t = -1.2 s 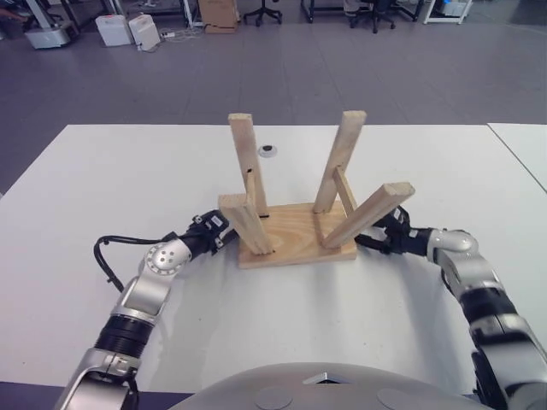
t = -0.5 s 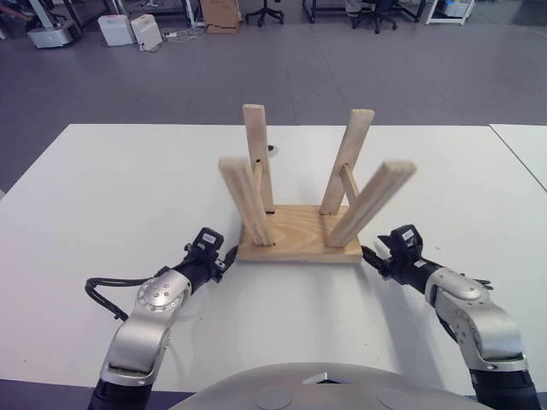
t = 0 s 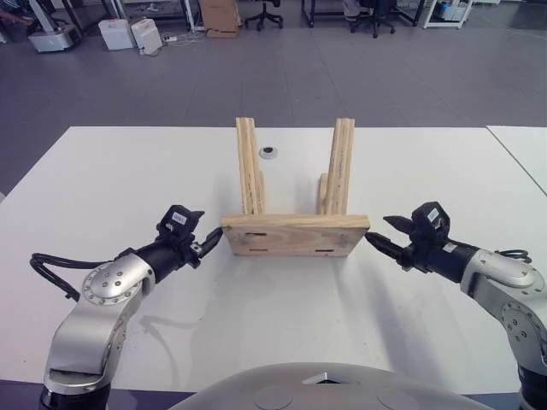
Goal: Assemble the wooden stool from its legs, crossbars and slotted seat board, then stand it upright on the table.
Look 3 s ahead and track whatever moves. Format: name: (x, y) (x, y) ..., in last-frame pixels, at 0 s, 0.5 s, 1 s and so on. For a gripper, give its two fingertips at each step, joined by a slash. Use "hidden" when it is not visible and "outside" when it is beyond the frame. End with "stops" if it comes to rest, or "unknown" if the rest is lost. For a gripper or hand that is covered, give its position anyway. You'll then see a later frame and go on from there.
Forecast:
wooden stool: (295, 202) (293, 205) (295, 189) (299, 181) (292, 242) (287, 240) (287, 240)
left gripper: (222, 227)/(204, 212) (239, 242)/(228, 226) (240, 204)/(233, 198) (231, 159)/(227, 167) (208, 191)/(208, 205) (124, 201)/(100, 209) (103, 197)/(70, 205)
right gripper: (365, 234)/(383, 218) (347, 246)/(359, 226) (359, 206)/(365, 198) (383, 160)/(384, 169) (394, 194)/(385, 206) (389, 173)/(408, 174) (372, 180)/(396, 180)

